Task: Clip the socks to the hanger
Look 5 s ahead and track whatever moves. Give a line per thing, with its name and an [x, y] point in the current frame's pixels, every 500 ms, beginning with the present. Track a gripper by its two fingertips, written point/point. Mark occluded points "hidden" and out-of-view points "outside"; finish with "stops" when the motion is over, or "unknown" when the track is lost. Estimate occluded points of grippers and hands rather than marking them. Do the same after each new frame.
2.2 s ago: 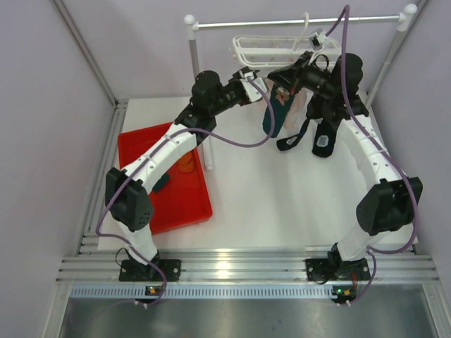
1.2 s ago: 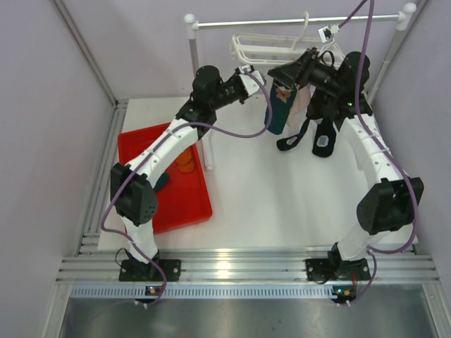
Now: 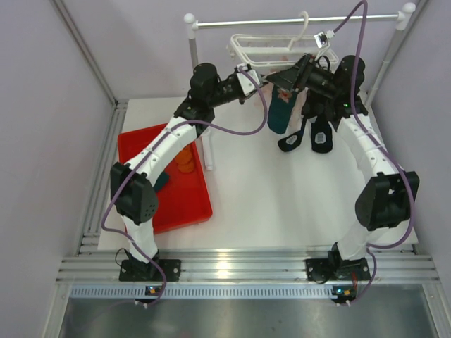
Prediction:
dark green reindeer sock: [153, 175] [153, 175] [153, 175] [153, 175] [153, 174] [151, 172] [152, 168] [155, 171] [162, 177] [168, 174] [168, 194]
robot's left gripper: [266, 78]/[268, 82] [265, 77]/[267, 82] [250, 88]/[258, 105] [157, 128]/[170, 130] [143, 177]/[154, 172] [149, 184]/[155, 180] [153, 167]/[153, 167] [152, 182]/[152, 182] [163, 177]/[163, 177] [166, 179]/[166, 180] [158, 194]/[160, 199]

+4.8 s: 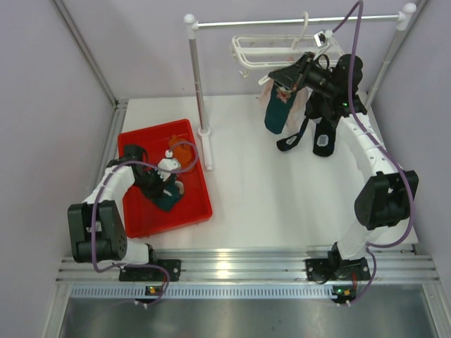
dark green reindeer sock: [168, 194] [168, 194] [167, 195] [167, 190] [169, 180] [160, 189] [157, 193] [162, 186] [175, 173] [225, 137] [254, 114]
robot's left gripper: [161, 196]/[162, 197] [156, 172]/[164, 181] [169, 180]/[179, 187] [174, 185]/[174, 185] [176, 169]/[176, 169] [163, 179]/[167, 184] [156, 178]/[161, 184] [163, 187]/[170, 193] [180, 159]/[180, 159] [231, 126]/[231, 126] [260, 105]/[260, 105]

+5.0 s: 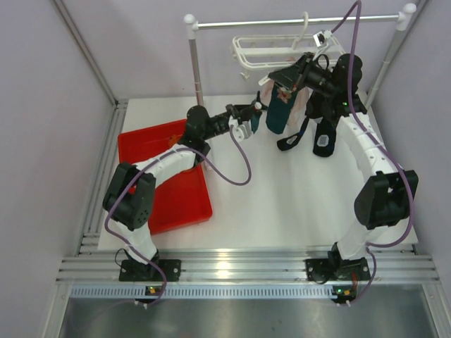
dark green reindeer sock: [256, 113] [256, 106] [250, 104] [251, 97] [253, 94] [254, 96] [254, 99] [254, 100] [256, 99] [259, 97] [261, 98]
robot's left gripper: [260, 105]/[260, 105] [263, 99]/[263, 99] [255, 102]/[255, 102] [256, 95]/[256, 95] [259, 89]/[259, 89] [259, 92]/[259, 92] [260, 96]/[260, 96] [262, 93]/[262, 93] [263, 91]/[263, 91] [267, 89]/[267, 89] [267, 90]/[267, 90]

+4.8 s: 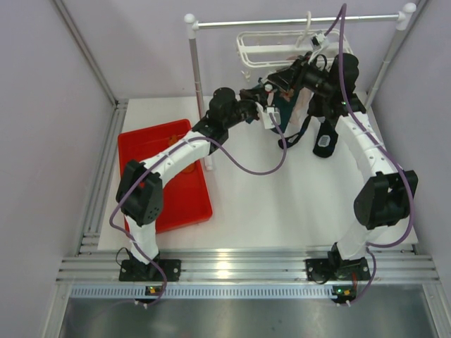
white clip hanger: [295, 49] [292, 47] [295, 46] [294, 46] [292, 48] [287, 51] [286, 51] [285, 52] [284, 53] [282, 55] [279, 56]
dark green reindeer sock: [260, 97] [262, 99] [263, 101] [259, 97] [266, 106] [268, 111] [265, 109] [265, 109] [266, 112] [269, 115] [268, 119]
robot's left gripper: [267, 89]/[267, 89] [266, 82]/[267, 91] [247, 101]/[253, 113] [228, 75]/[241, 84] [237, 62]/[247, 68] [239, 82]/[251, 94] [244, 83]/[259, 100] [248, 80]/[261, 92] [255, 87]/[258, 90] [261, 88]/[263, 92] [266, 89]/[268, 93]
robot's right gripper: [268, 76]/[273, 74] [266, 77]/[274, 73] [274, 74]/[282, 71] [284, 73]/[293, 70] [288, 73]/[297, 71] [290, 73]/[299, 70] [290, 73]/[298, 71] [290, 73]/[298, 71] [291, 74]/[298, 71] [282, 79]/[290, 73] [264, 89]/[276, 79]

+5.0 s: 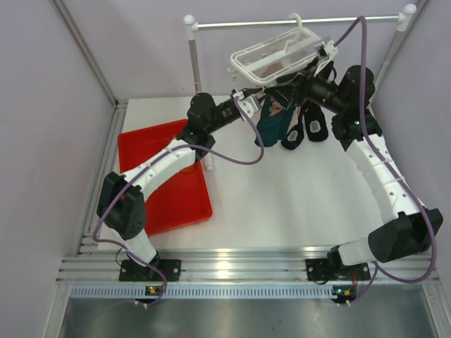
orange sock: [180, 150] [180, 150] [180, 150] [180, 150] [180, 150] [180, 150] [180, 152] [181, 154] [181, 140] [211, 130] [231, 128]
robot's left gripper: [266, 89]/[268, 93] [267, 88]/[269, 92] [267, 89]/[269, 94] [228, 94]/[239, 106] [164, 135]/[175, 134] [167, 140]/[178, 136] [161, 144]/[171, 140] [170, 148]/[173, 146] [172, 130]/[172, 130] [206, 124]/[206, 124] [234, 111]/[234, 111]
robot's right gripper: [264, 89]/[276, 79] [260, 94]/[271, 85] [266, 89]/[267, 88] [267, 88]/[268, 88] [269, 88]/[270, 87] [268, 88]/[269, 88] [268, 88]/[269, 87] [269, 87]/[270, 87] [269, 87]/[270, 87] [268, 88]/[268, 87] [265, 90]/[266, 90]

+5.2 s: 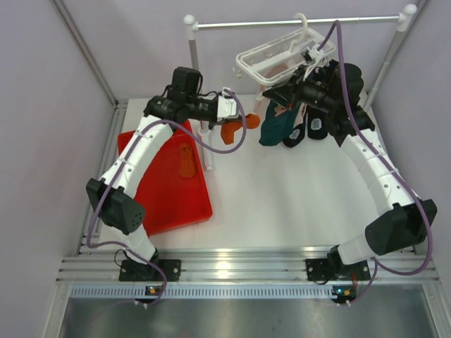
dark green reindeer sock: [273, 120] [270, 119] [274, 120] [270, 120] [272, 120] [273, 119] [270, 120] [263, 121] [266, 117] stops
orange sock: [237, 127] [243, 118] [246, 113] [249, 109] [251, 105] [257, 109] [259, 116] [251, 114] [253, 107] stops
robot's left gripper: [242, 119]/[242, 119] [247, 110]/[247, 110] [251, 105]/[251, 105] [254, 100]/[254, 100] [254, 99]/[254, 99] [255, 92]/[255, 96] [223, 86]/[231, 99] [226, 75]/[235, 87] [232, 65]/[238, 75] stops
robot's right gripper: [265, 91]/[266, 90] [264, 92]/[265, 91] [265, 92]/[266, 92] [266, 93]/[266, 92] [266, 94]/[267, 93] [263, 97]/[271, 88] [275, 88]/[284, 82] [286, 85]/[295, 80] [287, 83]/[296, 78] [289, 80]/[298, 75] [290, 79]/[299, 74]

